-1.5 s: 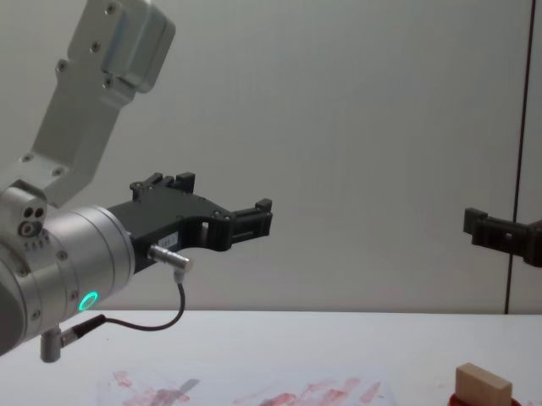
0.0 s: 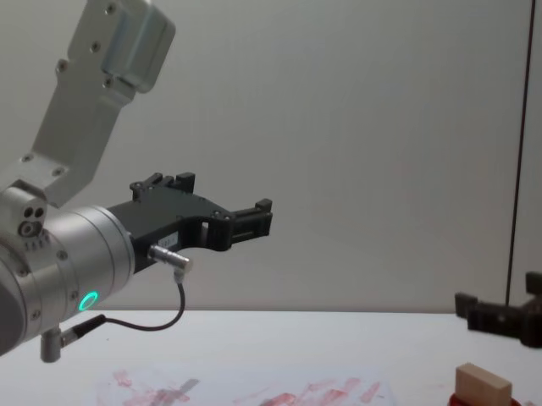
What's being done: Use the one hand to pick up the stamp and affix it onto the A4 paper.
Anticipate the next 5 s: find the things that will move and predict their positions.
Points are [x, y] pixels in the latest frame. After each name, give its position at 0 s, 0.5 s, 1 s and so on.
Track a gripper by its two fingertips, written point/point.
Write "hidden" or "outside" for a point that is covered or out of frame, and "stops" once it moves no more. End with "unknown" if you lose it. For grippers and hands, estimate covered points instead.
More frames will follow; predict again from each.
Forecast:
wooden block stamp: [484, 389] [484, 389] [484, 389] [478, 386] [447, 372] [417, 358] [396, 372] [384, 400] [383, 404] hidden [384, 404]
right gripper: [462, 304]/[532, 282] [467, 336]/[522, 317] [472, 368]/[513, 352] [471, 390]/[500, 377] [444, 375]/[469, 363] [416, 360]/[439, 348] [396, 376]/[418, 364] [384, 404]/[406, 392] outside outside [389, 404]/[410, 404]

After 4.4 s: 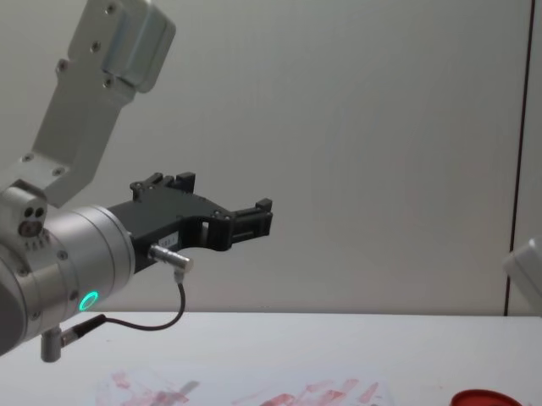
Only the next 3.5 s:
wooden block stamp: hidden [384, 404] [409, 358] [446, 334] [475, 349] [483, 371] [489, 389] [489, 391]
right gripper: outside [389, 404]/[410, 404] [411, 358]/[432, 352] [445, 336]/[467, 325] [473, 353]/[496, 342] [476, 379]/[503, 364] [475, 393]/[510, 373] [460, 366]/[516, 341]

